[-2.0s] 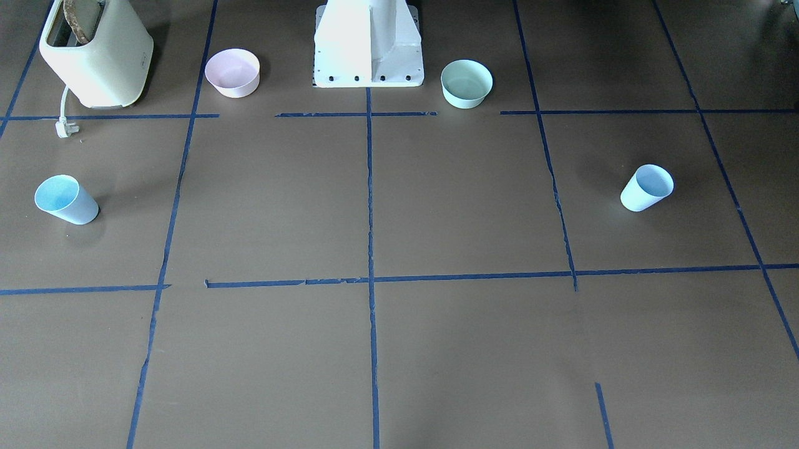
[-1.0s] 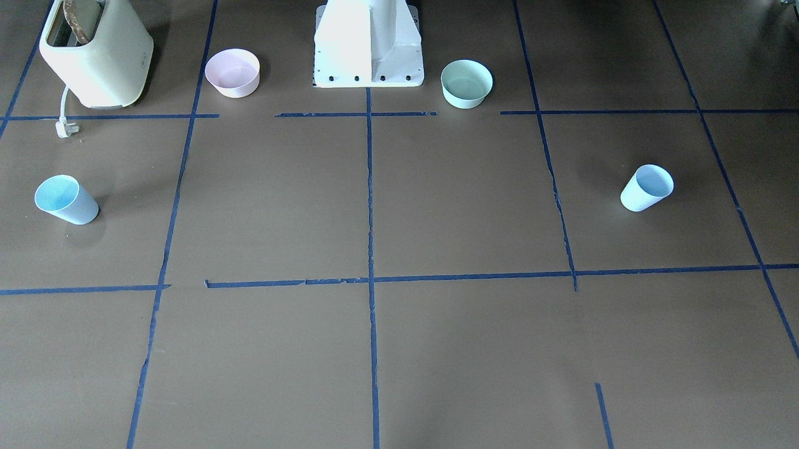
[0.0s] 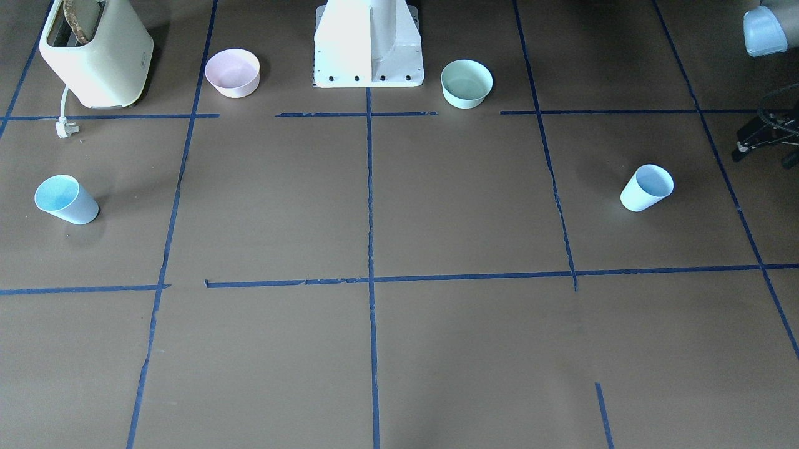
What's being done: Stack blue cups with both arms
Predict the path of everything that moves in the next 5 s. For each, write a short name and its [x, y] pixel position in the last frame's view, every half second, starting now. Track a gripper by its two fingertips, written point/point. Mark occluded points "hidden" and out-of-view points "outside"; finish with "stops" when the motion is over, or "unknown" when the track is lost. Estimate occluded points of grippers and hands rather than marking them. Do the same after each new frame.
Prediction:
light blue cup: [647, 188] [647, 188] [647, 188] [640, 185] [621, 181] [557, 190] [477, 187] [397, 184] [376, 183] stops
robot's left gripper: [781, 166]/[735, 160] [712, 174]/[671, 174] [692, 180]/[654, 180] [672, 185]/[656, 185] [639, 182]/[637, 182] [566, 196]/[565, 196] [461, 188]/[460, 188] [399, 179]/[398, 179] [395, 180]/[383, 181] [434, 167]/[390, 169] [593, 174]/[544, 166]

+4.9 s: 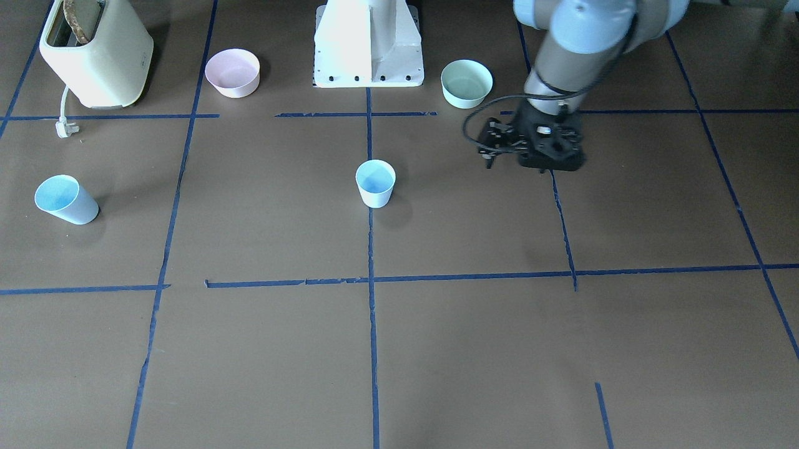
light blue cup: [66, 200] [66, 200] [66, 200] [66, 200] [66, 200] [66, 200] [73, 200] [121, 203] [213, 188] [320, 168] [372, 163]
robot's left gripper: [544, 171]/[496, 165] [761, 168]/[707, 156] outside outside stops
robot's right gripper: outside outside outside [17, 183]/outside [44, 199]/outside [59, 198]/[17, 204] [52, 202]/[49, 202] [89, 204]/[87, 204] [219, 194]/[218, 194] [330, 160]/[328, 160] [360, 159]/[358, 159]

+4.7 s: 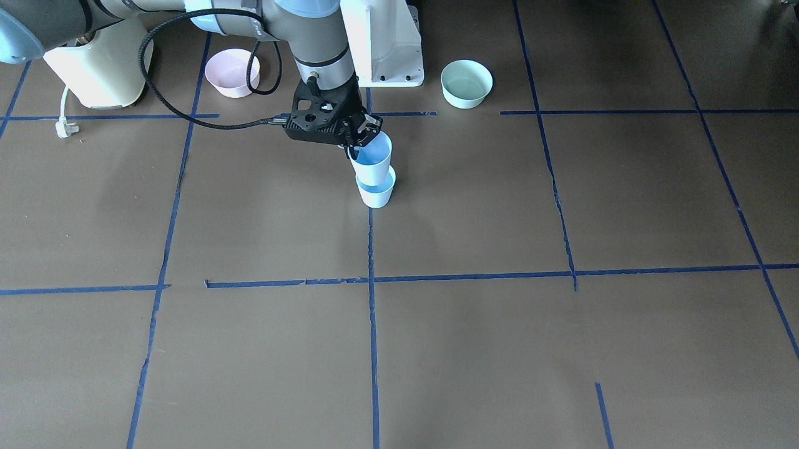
light blue cup: [371, 158] [373, 167] [375, 175] stops
robot's right gripper: [352, 156]/[351, 156] [359, 159]/[357, 159] [365, 161]/[340, 159] [280, 202]/[228, 203] [57, 223]/outside outside outside stops

